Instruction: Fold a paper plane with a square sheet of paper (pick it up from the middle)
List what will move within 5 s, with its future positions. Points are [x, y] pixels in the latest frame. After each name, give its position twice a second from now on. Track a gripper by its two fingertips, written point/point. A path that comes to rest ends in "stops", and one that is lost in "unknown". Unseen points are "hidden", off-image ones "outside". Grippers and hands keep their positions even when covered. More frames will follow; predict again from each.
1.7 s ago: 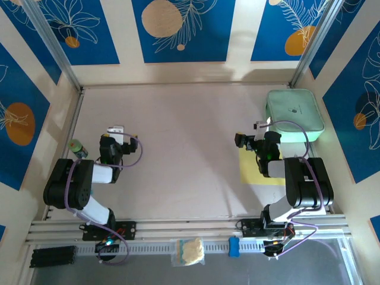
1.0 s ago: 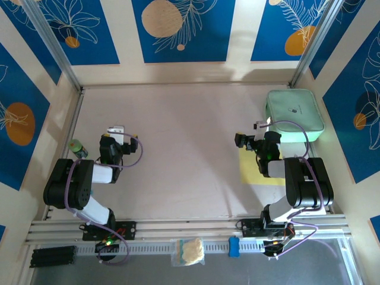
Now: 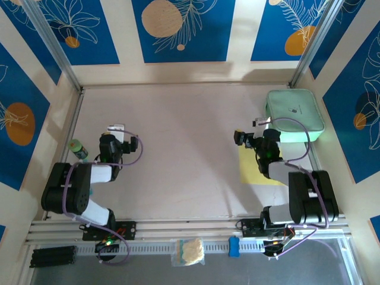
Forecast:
yellow paper sheet: [261, 166] [261, 166] [261, 166] [259, 164] [232, 156] [204, 152] [197, 153] [196, 154] [187, 157] [180, 160] [180, 160]
robot's left gripper: [113, 134]/[133, 135] [102, 117]/[124, 114] [117, 126]/[135, 122] [122, 128]/[140, 125] [125, 130]/[141, 125] [125, 130]/[141, 125] [127, 131]/[143, 125] [136, 133]/[152, 126] [148, 139]/[165, 135] [164, 151]/[183, 151] [171, 155]/[190, 157]
robot's right gripper: [239, 131]/[258, 129] [231, 122]/[251, 125] [237, 151]/[256, 161] [235, 159]/[252, 170] [209, 153]/[227, 161] [169, 141]/[186, 151] [193, 139]/[209, 145] [194, 150]/[211, 155] [180, 153]/[195, 162] [210, 138]/[226, 149] [219, 143]/[236, 153]

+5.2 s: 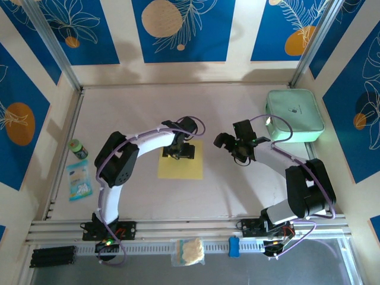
yellow paper sheet: [180, 160] [180, 160] [181, 160] [182, 161] [188, 154] [190, 155] [190, 158] [187, 158] [184, 158] [180, 159] [176, 160]
robot's left gripper: [171, 156]/[189, 157] [172, 157]/[188, 158] [173, 157]/[189, 158] [176, 157]/[187, 158] [186, 151]/[192, 152] [186, 150]/[191, 149] [181, 155]/[186, 154] [175, 157]/[183, 156] [168, 157]/[183, 155] [167, 160]/[181, 158] [167, 161]/[174, 160]
robot's right gripper: [219, 143]/[236, 153] [219, 144]/[235, 154] [219, 145]/[235, 155] [219, 146]/[235, 156] [218, 139]/[232, 149] [210, 143]/[219, 148] [196, 153]/[198, 154] [195, 159]/[196, 159] [193, 158]/[194, 159] [190, 157]/[192, 158] [195, 151]/[198, 152]

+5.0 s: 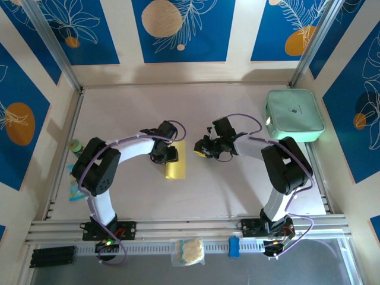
robot's left gripper: [167, 161]/[174, 160] [167, 161]/[173, 160] [166, 161]/[174, 160] [166, 161]/[174, 161] [166, 161]/[174, 161] [166, 161]/[174, 161] [163, 158]/[173, 156] [171, 147]/[176, 145] [176, 155]/[178, 155] [173, 161]/[174, 161] [166, 163]/[167, 163]
robot's right gripper: [195, 151]/[198, 152] [195, 151]/[198, 153] [195, 151]/[198, 153] [194, 153]/[196, 155] [184, 156]/[185, 157] [182, 159]/[182, 159] stops

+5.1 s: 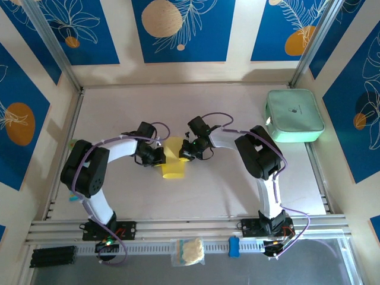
robot's left gripper: [163, 164]/[164, 163] [166, 158]/[167, 158] [164, 170]/[165, 170] [164, 166]/[165, 166] [167, 175]/[167, 174] [160, 179]/[160, 179] [171, 157]/[171, 157] [167, 158]/[167, 158] [165, 151]/[165, 151] [168, 152]/[168, 152] [156, 146]/[156, 146]

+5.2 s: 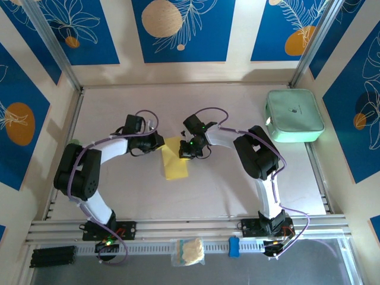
yellow paper sheet: [174, 159] [175, 159] [177, 159] [180, 159] [182, 159] stops
robot's left gripper: [165, 144]/[165, 144] [168, 147]/[169, 147] [158, 144]/[158, 144] [156, 141]/[157, 141] [169, 143]/[169, 143] [172, 146]/[173, 146] stops
robot's right gripper: [184, 159]/[184, 159] [184, 159]/[184, 159] [184, 159]/[184, 159] [187, 157]/[187, 157] [192, 157]/[192, 157] [193, 155]/[193, 155] [177, 157]/[177, 157] [176, 159]/[176, 159] [176, 162]/[176, 162] [181, 170]/[181, 170] [184, 177]/[184, 177]

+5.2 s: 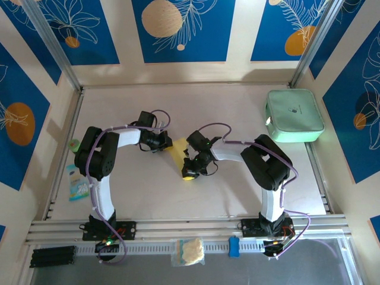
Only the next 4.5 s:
yellow paper sheet: [185, 159] [185, 159] [185, 159] [188, 158] [191, 157] stops
robot's left gripper: [172, 147]/[172, 146] [171, 143]/[174, 141] [158, 142]/[167, 137] [159, 147]/[168, 141] [179, 150]/[185, 147] [182, 152]/[185, 150] stops
robot's right gripper: [185, 178]/[185, 178] [184, 163]/[184, 163] [179, 152]/[182, 152] [185, 148]/[190, 150] [202, 147]/[211, 152] [204, 162]/[212, 166] [204, 167]/[210, 170] [203, 170]/[208, 173] [202, 168]/[206, 170] [203, 168]/[206, 169]

